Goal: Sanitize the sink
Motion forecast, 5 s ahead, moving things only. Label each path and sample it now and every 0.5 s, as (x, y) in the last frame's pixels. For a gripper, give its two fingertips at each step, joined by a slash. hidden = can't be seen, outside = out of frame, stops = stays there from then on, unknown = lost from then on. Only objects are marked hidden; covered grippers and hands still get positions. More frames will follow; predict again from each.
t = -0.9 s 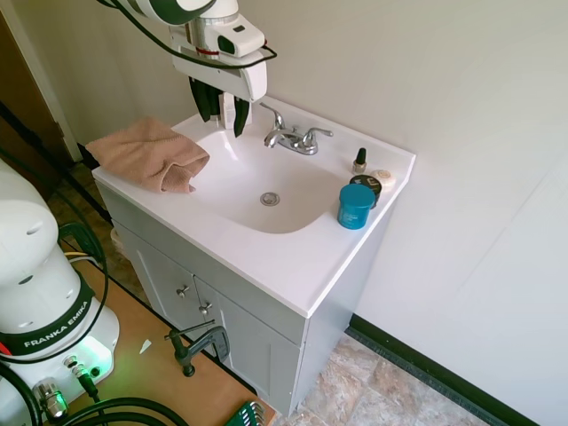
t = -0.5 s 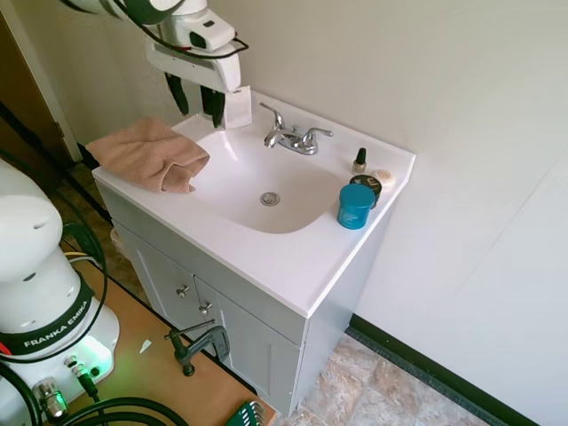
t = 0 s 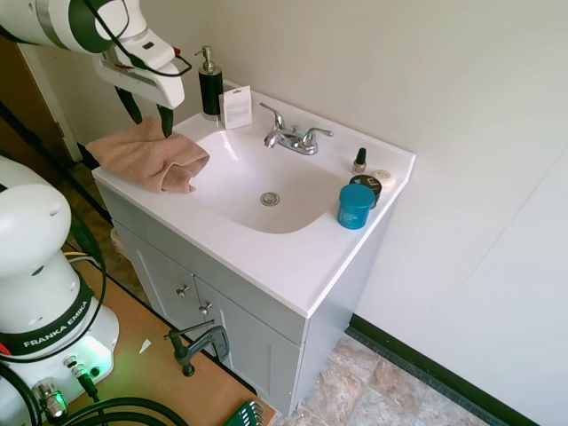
pinkish-brown towel: (150, 156) (151, 160) (152, 160) (153, 160) (171, 168) (193, 179) (215, 190) (235, 197) (255, 204) (273, 209) (270, 202)
gripper: (167, 132)/(140, 120) (157, 161)/(132, 150) (159, 162)/(134, 150) (154, 159)/(140, 152) (158, 160)/(153, 156) (188, 173)/(187, 170) (208, 192)/(206, 190) (249, 214)/(246, 213) (261, 217)/(258, 217) (270, 206)/(266, 206) (264, 193)/(262, 193)

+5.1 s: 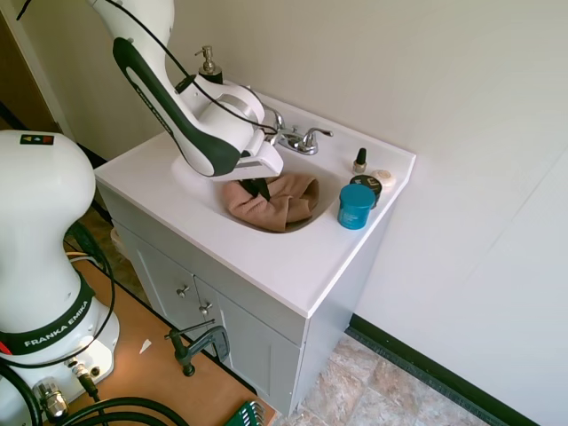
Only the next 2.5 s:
pinkish-brown towel: (270, 201) (257, 198) (231, 187) (209, 179) (179, 168) (150, 158)
gripper: (263, 194)/(261, 194) (252, 199)/(250, 198) (222, 190)/(220, 189) (207, 179)/(205, 178) (183, 153)/(182, 151) (124, 136)/(122, 134)

